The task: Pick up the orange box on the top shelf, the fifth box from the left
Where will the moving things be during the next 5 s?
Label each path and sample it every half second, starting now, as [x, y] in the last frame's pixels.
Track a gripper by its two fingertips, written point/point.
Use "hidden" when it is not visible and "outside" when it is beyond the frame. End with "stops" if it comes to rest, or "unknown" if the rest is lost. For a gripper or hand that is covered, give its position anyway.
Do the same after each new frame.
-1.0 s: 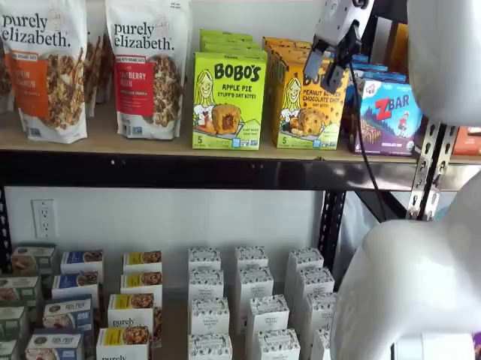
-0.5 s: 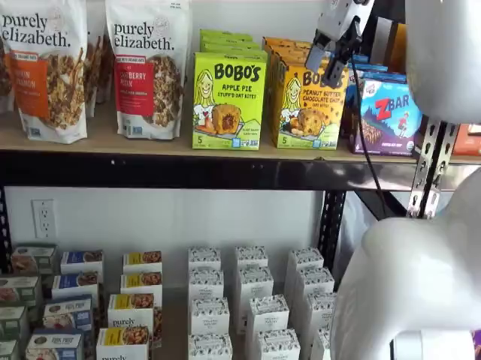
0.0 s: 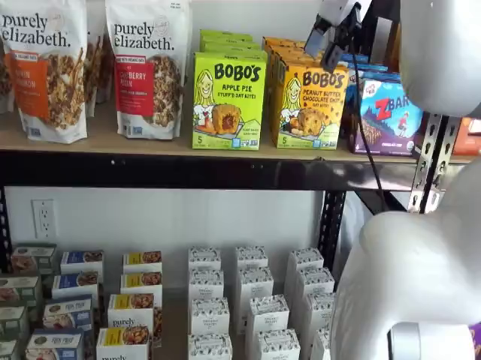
robot gripper: [310, 54]/[327, 70] [313, 54]/[328, 75] [317, 54]/[328, 79] [318, 58]/[330, 85] [320, 64]/[332, 90] [320, 68]/[333, 95] [321, 72]/[334, 100] [320, 72]/[333, 100] [319, 73]/[332, 101] [321, 74]/[334, 101] [323, 75]/[337, 102]

